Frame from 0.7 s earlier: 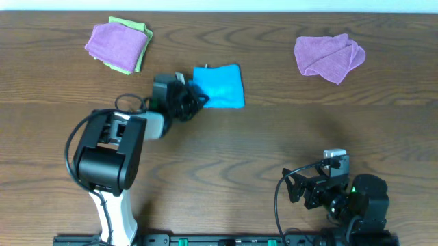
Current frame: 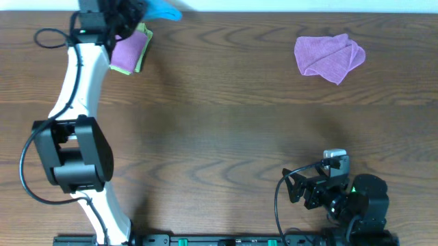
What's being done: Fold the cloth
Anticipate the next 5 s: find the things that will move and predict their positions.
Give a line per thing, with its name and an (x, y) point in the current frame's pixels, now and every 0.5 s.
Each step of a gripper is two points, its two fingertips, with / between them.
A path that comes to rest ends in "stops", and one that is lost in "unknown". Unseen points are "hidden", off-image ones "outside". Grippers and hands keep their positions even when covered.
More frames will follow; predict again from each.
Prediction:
blue cloth: (157, 8) (144, 6) (132, 4) (127, 6) (126, 16) (124, 25) (123, 30) (120, 35) stops
robot's left gripper: (141, 4)/(141, 3) outside outside outside (114, 16)/(114, 15) (113, 35)/(113, 34) (114, 44)/(116, 42) (104, 56)/(128, 40) (88, 34)/(116, 18) (108, 24)/(109, 23) (118, 42)/(119, 42)

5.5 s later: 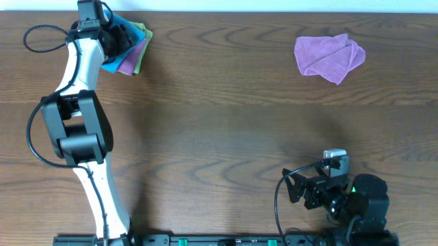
robot's left gripper: (111, 51)/(130, 39) (92, 36)/(121, 23) (90, 53)/(123, 43) (101, 92)/(135, 87) (108, 152)/(142, 150) (112, 179)/(145, 177) stops
robot's right gripper: (284, 171)/(314, 165) (284, 171)/(314, 165) (284, 171)/(314, 165) (284, 171)/(314, 165) (284, 171)/(314, 165) (284, 171)/(314, 165) (284, 171)/(314, 165) (284, 171)/(314, 165) (294, 172)/(327, 168) stops

